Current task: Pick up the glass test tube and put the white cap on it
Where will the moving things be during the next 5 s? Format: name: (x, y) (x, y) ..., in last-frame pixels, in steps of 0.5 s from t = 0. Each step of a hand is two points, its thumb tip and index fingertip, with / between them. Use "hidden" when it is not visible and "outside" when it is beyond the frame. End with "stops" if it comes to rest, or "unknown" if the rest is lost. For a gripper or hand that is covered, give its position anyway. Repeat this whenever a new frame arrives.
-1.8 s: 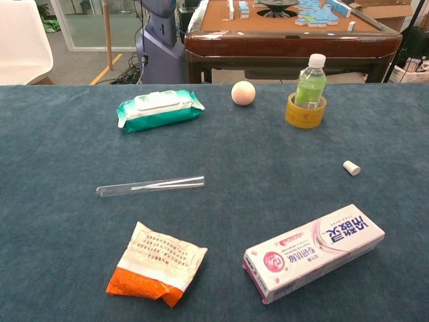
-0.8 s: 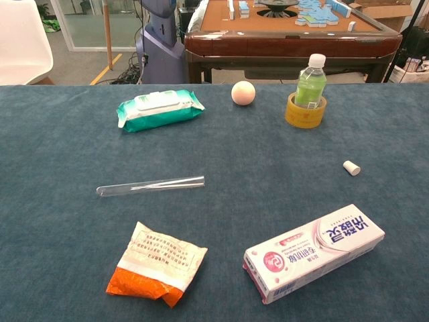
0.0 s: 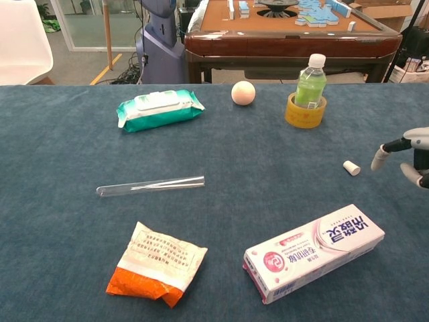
white cap: (351, 168) (351, 168) (349, 164) (345, 159) stops
left robot hand: outside outside outside outside outside (24, 153)/(49, 116) (99, 172)/(114, 146) (143, 184)/(149, 165) (160, 190)/(160, 175) (164, 191)/(164, 180) (160, 190)/(164, 180)
right robot hand: (403, 166)/(374, 168) (389, 171)/(365, 175) (378, 162)/(357, 168) (378, 153)/(355, 157) outside outside outside outside outside outside outside

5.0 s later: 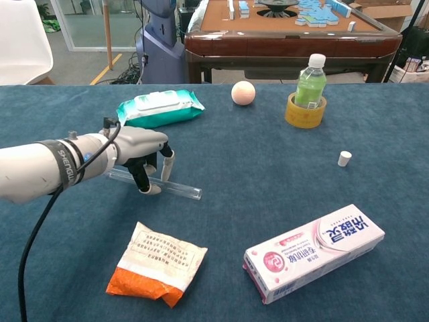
glass test tube: (153, 184) (151, 172) (142, 161) (134, 152) (129, 153) (127, 154) (125, 154) (125, 149) (137, 137) (163, 129) (184, 126)
white cap: (345, 158) (345, 158) (345, 158) (345, 158) (345, 158) (345, 158) (345, 158) (337, 148) (303, 98) (257, 50) (236, 61)
left robot hand: (160, 190)/(164, 180) (156, 176)/(159, 165) (145, 165)/(149, 154) (136, 157)/(140, 145) (131, 158)/(135, 146) (129, 158)/(133, 146) (126, 158)/(130, 146) (127, 152)/(131, 141) (138, 140)/(142, 130) (164, 132)/(167, 122) (185, 129)/(187, 119)
right robot hand: outside outside outside (373, 156)/(370, 140) (348, 158)/(347, 148) (345, 159)/(345, 151) (344, 160)/(345, 153) (337, 149)/(339, 141) (306, 98)/(307, 89) (263, 48)/(263, 38) (241, 59)/(241, 49)

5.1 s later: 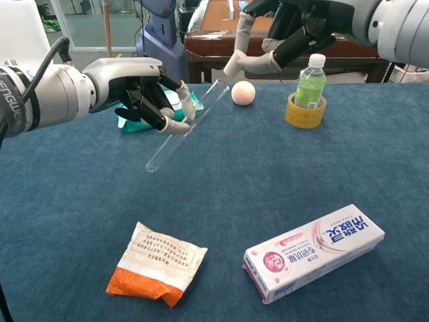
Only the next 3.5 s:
glass test tube: (188, 125) (194, 123) (190, 125) (185, 129) (167, 131) (154, 151) (148, 166) (151, 172)
white cap: (235, 64) (227, 70) (228, 78) (226, 88) (231, 135) (211, 160) (199, 176) (199, 178)
left robot hand: (189, 128)/(191, 119) (194, 126)/(196, 117) (193, 125)/(196, 115) (188, 128)/(191, 119) (178, 135)/(181, 124) (166, 156)/(168, 146) (159, 169)/(164, 158) (160, 171)/(170, 154)
right robot hand: (239, 62)/(239, 52) (233, 71)/(234, 62) (233, 78)/(233, 68) (232, 87)/(230, 78) (240, 93)/(221, 34) (298, 75)/(278, 15) (338, 64)/(317, 5) (345, 65)/(324, 6)

